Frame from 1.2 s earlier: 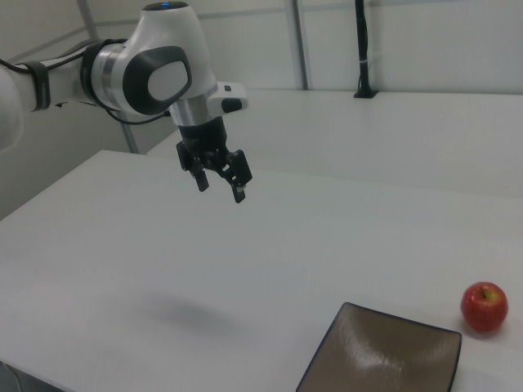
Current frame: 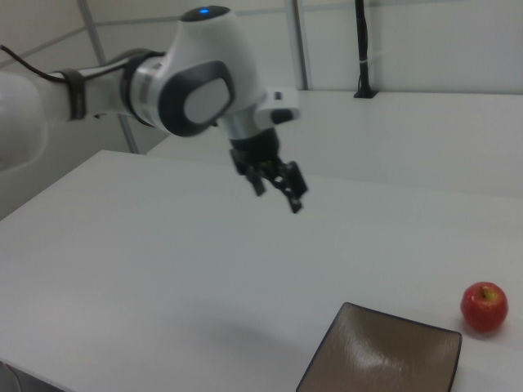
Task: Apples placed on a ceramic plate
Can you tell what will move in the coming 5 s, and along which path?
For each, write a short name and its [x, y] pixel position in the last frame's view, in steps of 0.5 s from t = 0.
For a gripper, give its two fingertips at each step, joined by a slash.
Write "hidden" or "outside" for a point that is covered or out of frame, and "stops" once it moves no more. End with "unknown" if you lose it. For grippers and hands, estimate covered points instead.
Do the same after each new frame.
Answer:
red apple: [484, 307] [484, 307] [484, 307] [484, 307] [485, 305] [489, 299] [493, 293] [480, 293] [433, 307] [404, 323] [394, 342]
gripper: [296, 210]/[263, 195] [393, 247]/[363, 223] [458, 280]/[430, 248] [488, 307]/[460, 272] [501, 318]/[472, 284] [503, 322]/[474, 290] [501, 318]/[481, 294] [508, 289]/[488, 266] [453, 299]/[427, 279] [411, 337]/[382, 320] [403, 354]/[365, 334]

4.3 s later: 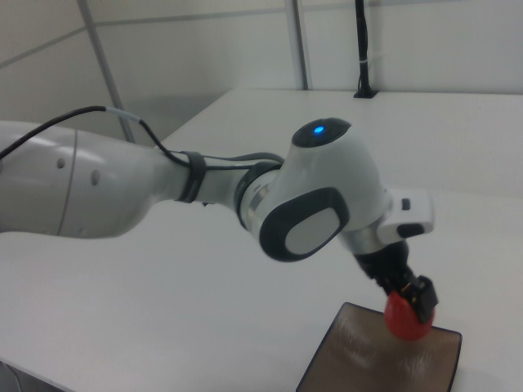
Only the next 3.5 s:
red apple: [409, 314] [398, 333] [388, 352] [381, 364] [378, 365] stops
gripper: [428, 317]/[399, 298] [402, 352]/[372, 335] [405, 353]/[363, 332] [394, 305]/[352, 287] [308, 238]/[272, 223] [236, 198]/[202, 183] [213, 197]/[181, 185] [219, 200]/[188, 190]

